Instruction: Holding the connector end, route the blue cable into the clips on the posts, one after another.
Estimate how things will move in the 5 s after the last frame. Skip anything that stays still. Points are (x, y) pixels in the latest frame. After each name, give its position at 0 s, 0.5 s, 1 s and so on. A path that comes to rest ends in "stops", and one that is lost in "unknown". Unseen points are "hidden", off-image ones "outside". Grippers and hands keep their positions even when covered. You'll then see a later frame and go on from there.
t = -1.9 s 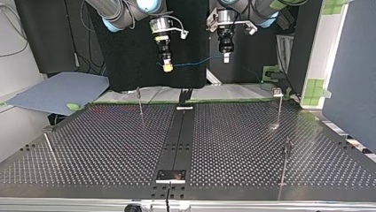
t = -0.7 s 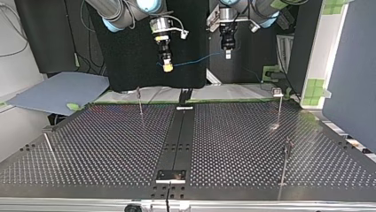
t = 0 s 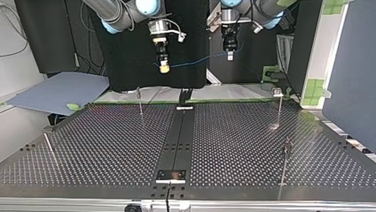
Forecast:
blue cable: (209, 57) (210, 60) (221, 67) (233, 77) (237, 87) (243, 99) (249, 108) (255, 117) (260, 125) (264, 128) (266, 130)
robot's left gripper: (230, 59) (234, 63) (243, 74) (257, 82) (267, 89) (277, 100) (285, 114) (296, 123) (300, 133) (308, 139) (309, 144)
robot's right gripper: (165, 68) (163, 73) (169, 83) (179, 89) (191, 94) (197, 106) (200, 113) (208, 121) (221, 126) (227, 132) (231, 140)

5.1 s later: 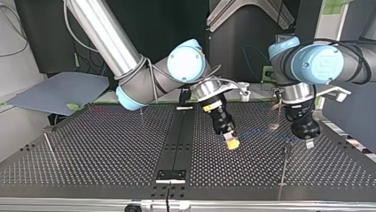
blue cable: (267, 130) (268, 136) (269, 143) (268, 147) (267, 147) (267, 148) (268, 149) stops
robot's left gripper: (311, 146) (310, 153) (309, 155) (314, 158) (313, 167) (312, 168) (309, 167) (315, 163) (314, 164) (312, 153) (306, 139)
robot's right gripper: (232, 140) (232, 143) (227, 146) (222, 149) (218, 151) (218, 155) stops

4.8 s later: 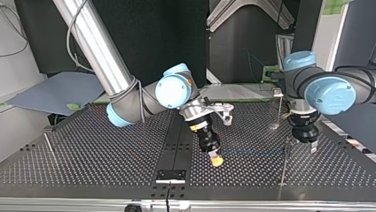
robot's left gripper: (307, 146) (305, 130) (302, 127) (298, 131) (289, 129) (288, 129) (287, 129) (274, 135) (270, 145) (270, 156) (269, 160)
robot's right gripper: (217, 157) (218, 156) (217, 157) (217, 156) (216, 156) (214, 157) (211, 158) (210, 158) stops

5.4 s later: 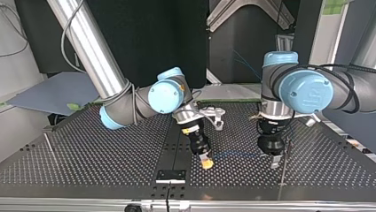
blue cable: (267, 153) (267, 153) (267, 153) (267, 150) (267, 145) (267, 140) (266, 139) (265, 138) (263, 137) (261, 136) (259, 134)
robot's left gripper: (270, 160) (270, 160) (272, 160) (264, 155) (238, 141) (225, 132) (212, 119) (207, 111) (208, 108) (204, 100) (202, 96)
robot's right gripper: (208, 159) (208, 159) (207, 159) (205, 158) (199, 143) (191, 134) (188, 125) (181, 116) (177, 109) (174, 102) (169, 92)

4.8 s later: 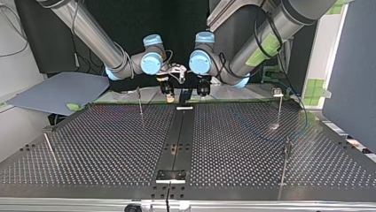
blue cable: (260, 135) (258, 133) (255, 130) (253, 129) (250, 126) (248, 124) (248, 124) (247, 123) stops
robot's left gripper: (203, 99) (198, 89) (185, 81) (178, 74) (178, 70) (170, 70) (164, 70) (154, 77) (153, 75) (150, 75) (145, 80)
robot's right gripper: (171, 96) (165, 84) (156, 77) (148, 71) (137, 69) (132, 73) (132, 73) (133, 73) (124, 76) stops

